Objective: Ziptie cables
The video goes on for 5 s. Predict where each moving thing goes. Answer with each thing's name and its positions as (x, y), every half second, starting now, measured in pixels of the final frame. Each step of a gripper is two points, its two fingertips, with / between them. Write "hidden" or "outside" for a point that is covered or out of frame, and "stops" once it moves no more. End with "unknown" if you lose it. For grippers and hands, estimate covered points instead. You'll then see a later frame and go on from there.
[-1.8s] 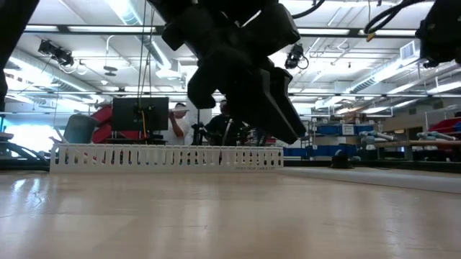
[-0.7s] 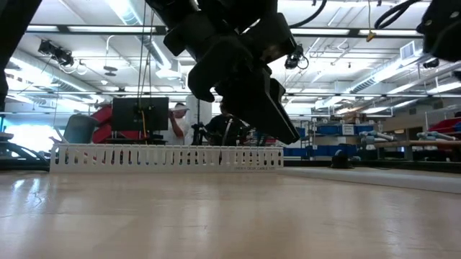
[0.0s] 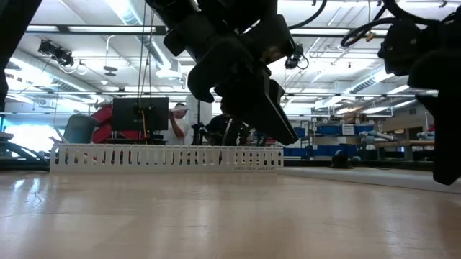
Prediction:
long white duct cover: (395, 180) (395, 180) (395, 180) (392, 176) (394, 158) (388, 138) (382, 117) (367, 104) (368, 107) (371, 108) (375, 83)
robot's left gripper: (295, 141)/(290, 140) (294, 142)/(289, 141) (294, 142)/(289, 141) (293, 137)/(288, 135) (283, 126)/(276, 120) (278, 123)/(276, 119) (271, 127)/(270, 122) (267, 129)/(268, 126) (266, 130)/(272, 128) (270, 126)/(276, 122) (270, 128)/(278, 124)
robot's right gripper: (449, 181)/outside (452, 210)/outside (460, 208)/outside (457, 195)/outside (440, 167)/(454, 161) (407, 125)/(416, 116) (382, 118)/(388, 114) (366, 100)/(369, 102) (370, 106)/(367, 109) (373, 109)/(364, 112) (376, 75)/(366, 81)

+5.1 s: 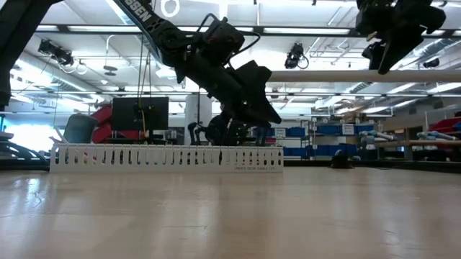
white slotted cable duct: (166, 158) (166, 158) (166, 158) (166, 158) (167, 158) (168, 158) (168, 158) (169, 158) (165, 158) (155, 158) (153, 158)
long white duct cover: (376, 76) (380, 86) (379, 87) (378, 88) (377, 90) (375, 94) (375, 97) (376, 99) (375, 100) (369, 104) (361, 119)
robot's left gripper: (271, 127)/(279, 122) (257, 140)/(263, 136) (262, 135)/(267, 129) (263, 132)/(269, 120) (247, 146)/(252, 141) (246, 148)/(251, 142) (243, 150)/(247, 145) (234, 159)/(236, 157) (230, 161)/(229, 161) (212, 166)/(212, 167) (212, 165)/(212, 165)
robot's right gripper: (379, 72)/(369, 79) (394, 81)/(383, 89) (391, 85)/(382, 93) (386, 85)/(377, 92) (383, 85)/(375, 92) (380, 87)/(373, 94) (381, 93)/(373, 99) (385, 94)/(377, 100) (386, 96)/(377, 102) (379, 100)/(370, 107) (372, 116)/(359, 121)

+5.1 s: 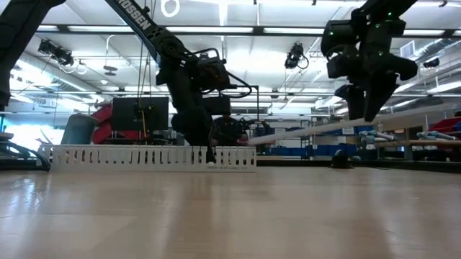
long white duct cover: (359, 123) (355, 127) (352, 129) (353, 125) (356, 128) (358, 135) (355, 136) (355, 132) (349, 127) (348, 118) (348, 108)
robot's left gripper: (213, 165)/(212, 165) (214, 165)/(214, 165) (216, 164)/(216, 164) (217, 163)/(216, 163) (220, 162)/(219, 162) (220, 162)/(220, 162) (220, 162)/(219, 162) (224, 157)/(224, 157) (227, 149)/(229, 146) (241, 139)/(243, 135) (252, 132)/(255, 126)
robot's right gripper: (366, 120)/(354, 124) (356, 124)/(344, 126) (359, 129)/(348, 132) (359, 122)/(348, 127) (360, 126)/(349, 130) (366, 134)/(353, 138) (359, 135)/(349, 138) (361, 130)/(351, 133) (354, 125)/(345, 128) (352, 117)/(345, 120) (352, 103)/(347, 105)

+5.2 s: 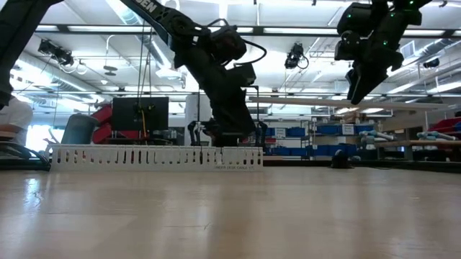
long white duct cover: (349, 104) (351, 107) (354, 109) (363, 113) (360, 123) (357, 133) (354, 143) stops
robot's left gripper: (249, 134)/(254, 131) (250, 151)/(254, 149) (243, 154)/(244, 154) (239, 155)/(239, 155) (238, 156)/(238, 156) (237, 156)/(239, 156) stops
robot's right gripper: (352, 103)/(347, 105) (361, 106)/(355, 108) (365, 106)/(357, 109) (368, 110)/(359, 115) (369, 120)/(358, 125) (361, 126)/(350, 129) (363, 142)/(352, 145) (361, 143)/(349, 145) stops

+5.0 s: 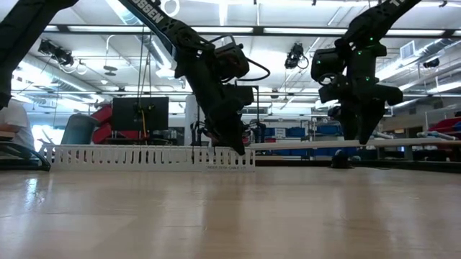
white slotted cable duct: (153, 158) (153, 156) (154, 155) (157, 153) (156, 154) (156, 154) (157, 151) (161, 152) (169, 150) (169, 151) (170, 158)
long white duct cover: (353, 143) (351, 143) (352, 149) (356, 160) (357, 164) stops
robot's left gripper: (238, 156)/(242, 156) (241, 147)/(246, 146) (240, 147)/(245, 146) (242, 146)/(247, 145) (241, 146)/(247, 145) (240, 148)/(247, 144) (239, 150)/(246, 142) (240, 147)/(255, 141) (246, 145)/(260, 137) (251, 141)/(265, 127) (247, 139)/(261, 127)
robot's right gripper: (359, 143)/(348, 145) (360, 143)/(348, 145) (359, 143)/(347, 144) (351, 141)/(340, 143) (348, 140)/(339, 143) (307, 125)/(302, 129) (294, 118)/(289, 121) (284, 114)/(282, 120) (263, 144)/(263, 147) (265, 150)/(265, 152) (262, 138)/(261, 140)

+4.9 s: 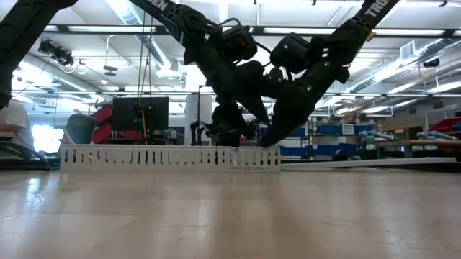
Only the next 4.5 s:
robot's left gripper: (251, 137)/(265, 123) (246, 120)/(258, 113) (241, 124)/(258, 123) (259, 129)/(284, 121) (211, 138)/(242, 138) (152, 128)/(177, 139) (110, 145)/(137, 160) (117, 149)/(135, 161) (111, 143)/(114, 143) (92, 146)/(103, 155)
robot's right gripper: (263, 146)/(262, 148) (291, 125)/(290, 128) (326, 118)/(326, 123) (329, 111)/(327, 117) (334, 117)/(332, 122) (334, 117)/(331, 121) (325, 108)/(324, 114) (322, 104)/(323, 111) (319, 101)/(322, 108) (316, 99)/(319, 106)

